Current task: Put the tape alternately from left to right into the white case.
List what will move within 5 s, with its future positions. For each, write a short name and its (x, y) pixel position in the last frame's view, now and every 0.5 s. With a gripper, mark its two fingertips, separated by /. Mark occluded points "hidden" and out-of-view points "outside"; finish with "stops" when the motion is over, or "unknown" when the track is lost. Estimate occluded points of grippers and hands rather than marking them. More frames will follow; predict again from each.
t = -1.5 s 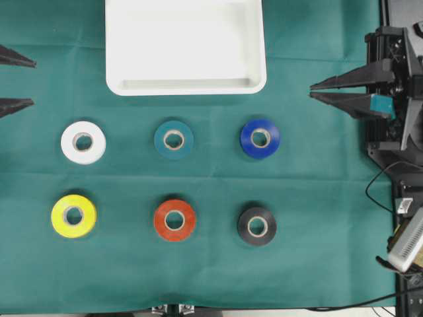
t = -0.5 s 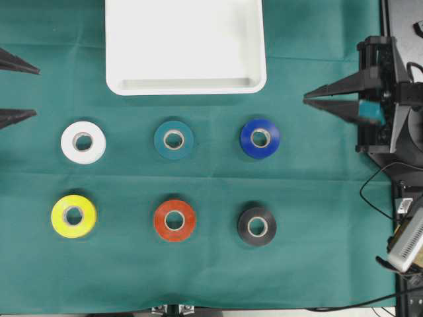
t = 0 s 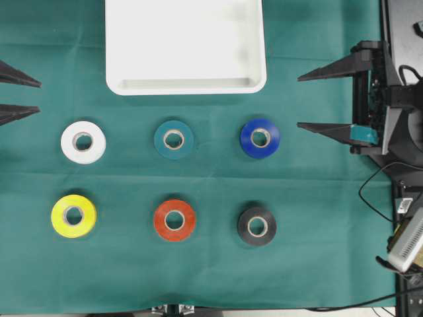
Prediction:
robot's left gripper: (38, 63)/(31, 128) (50, 75)/(44, 135) (68, 81)/(64, 138) (76, 85)/(73, 141) (76, 87)/(74, 142) (74, 93)/(72, 146) (77, 96)/(76, 148) stops
robot's right gripper: (305, 130)/(303, 74) (284, 132)/(282, 79) (257, 138)/(255, 89) (253, 141)/(252, 93) (249, 150)/(246, 102) (230, 188)/(221, 140) (210, 196)/(202, 150) (192, 210)/(184, 166) (180, 223)/(172, 179) (173, 228)/(168, 185) (172, 221)/(169, 181)

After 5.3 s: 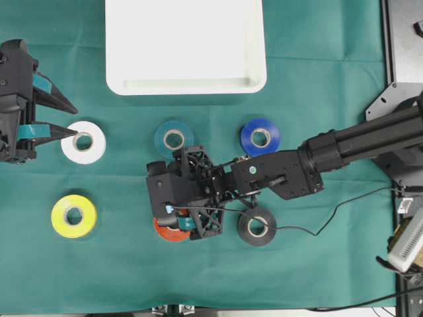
red tape roll: (174, 220) (175, 215) (181, 213) (186, 201) (188, 153) (190, 105) (195, 60) (212, 25) (219, 12) (220, 17) (220, 20)
robot's right gripper: (172, 220)/(169, 181) (170, 206)/(169, 194) (178, 206)/(176, 193) (179, 204)/(178, 191) (180, 155)/(180, 142) (183, 94)/(185, 81) (193, 43)/(197, 30) outside outside (214, 10)/outside (208, 22)/outside

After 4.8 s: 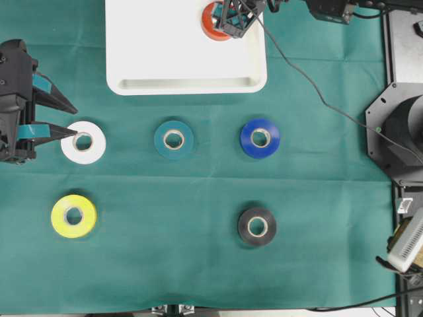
robot's left gripper: (77, 96)/(77, 148) (77, 96)/(77, 148) (77, 96)/(77, 148) (77, 96)/(77, 148) (80, 94)/(80, 147) (83, 94)/(82, 146) (103, 105)/(99, 159) (127, 114)/(124, 167) (147, 113)/(149, 164) (135, 101)/(156, 141) (146, 112)/(172, 146)
robot's right gripper: (214, 10)/outside (194, 69)/(203, 31) (177, 129)/(178, 88) (187, 139)/(187, 97) (220, 144)/(217, 99) (230, 138)/(227, 93) (231, 138)/(228, 92) (231, 138)/(228, 92) (232, 138)/(229, 93) (232, 138)/(229, 93) (234, 139)/(232, 95)

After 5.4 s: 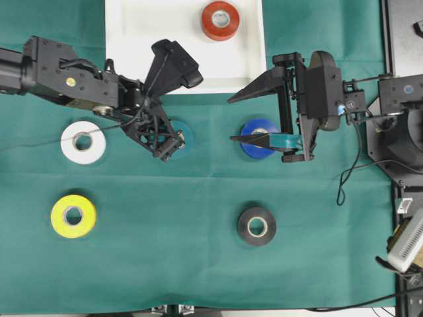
teal tape roll: (174, 139) (174, 139) (174, 139) (177, 140) (177, 136) (173, 128) (170, 121) (158, 84) (149, 64) (146, 61) (142, 63)
robot's left gripper: (154, 115)/(182, 147) (152, 114)/(180, 146) (156, 117)/(181, 145) (173, 129)/(175, 131) (172, 129)/(173, 131) (166, 125)/(167, 128) (162, 113)/(164, 116) (153, 64)/(155, 67) (133, 46)/(135, 48) (140, 45)/(141, 47) (126, 33)/(150, 63)

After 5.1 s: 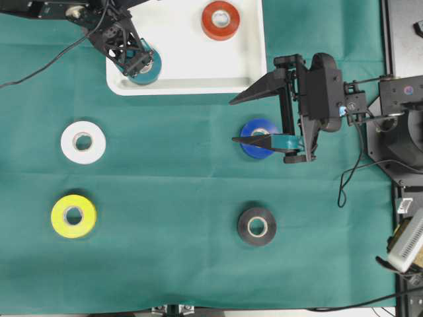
robot's left gripper: (126, 34)/(150, 64) (130, 35)/(153, 67) (137, 59)/(155, 94) (146, 83)/(149, 127) (128, 106)/(122, 155) (125, 109)/(119, 157) stops
robot's right gripper: (238, 142)/(235, 98) (238, 142)/(235, 98) (238, 142)/(235, 98) (238, 142)/(235, 98) (238, 143)/(234, 99) (238, 145)/(234, 101) (242, 158)/(237, 116) (256, 193)/(252, 153) (252, 220)/(249, 180) (251, 229)/(254, 191) (251, 228)/(255, 192)

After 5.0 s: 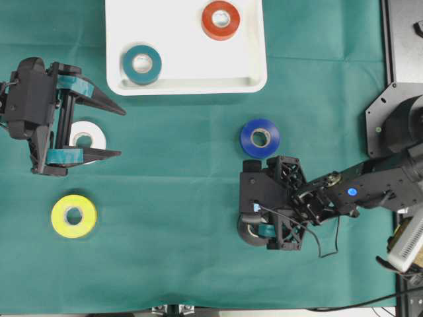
black tape roll: (256, 227) (256, 227) (254, 223) (251, 226) (252, 216) (248, 206) (234, 162) (221, 119) (219, 77) (211, 58) (197, 52)
robot's right gripper: (251, 228)/(255, 192) (252, 226)/(256, 192) (253, 216)/(254, 205) (249, 218)/(250, 207) (251, 208)/(250, 195) (247, 199)/(245, 186) (228, 160)/(227, 147) (219, 113)/(220, 100) (222, 64)/(225, 52) (208, 46)/(212, 34) (195, 40)/(199, 30)

